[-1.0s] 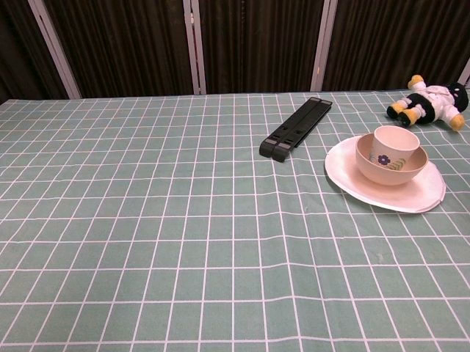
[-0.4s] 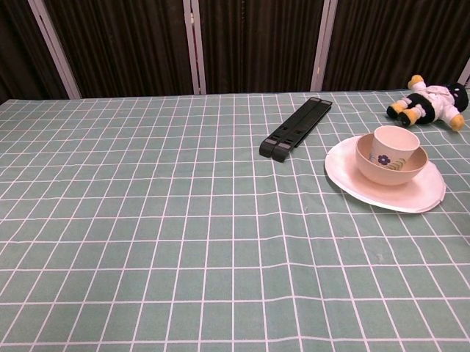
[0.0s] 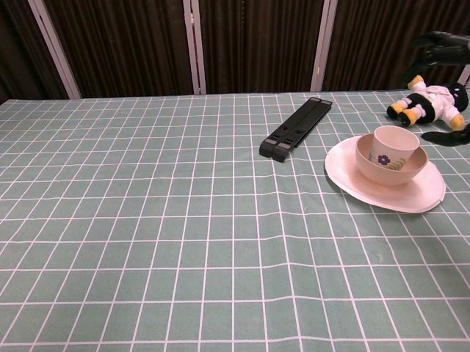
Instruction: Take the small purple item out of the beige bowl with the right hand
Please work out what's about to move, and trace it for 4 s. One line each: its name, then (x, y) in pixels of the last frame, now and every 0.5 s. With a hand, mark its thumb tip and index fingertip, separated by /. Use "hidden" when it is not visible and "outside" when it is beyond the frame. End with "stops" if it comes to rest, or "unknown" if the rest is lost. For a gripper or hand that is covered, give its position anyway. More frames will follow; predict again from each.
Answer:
white paper cup with purple flower: (391, 152) (391, 152) (391, 152) (388, 149) (392, 139) (417, 117) hidden (469, 181) (469, 195)
right robot hand: (422, 136)/(403, 81) (384, 143)/(377, 119) (387, 156)/(385, 140) (389, 152)/(388, 146) (401, 132)/(398, 129) (433, 99)/(430, 95) outside outside outside

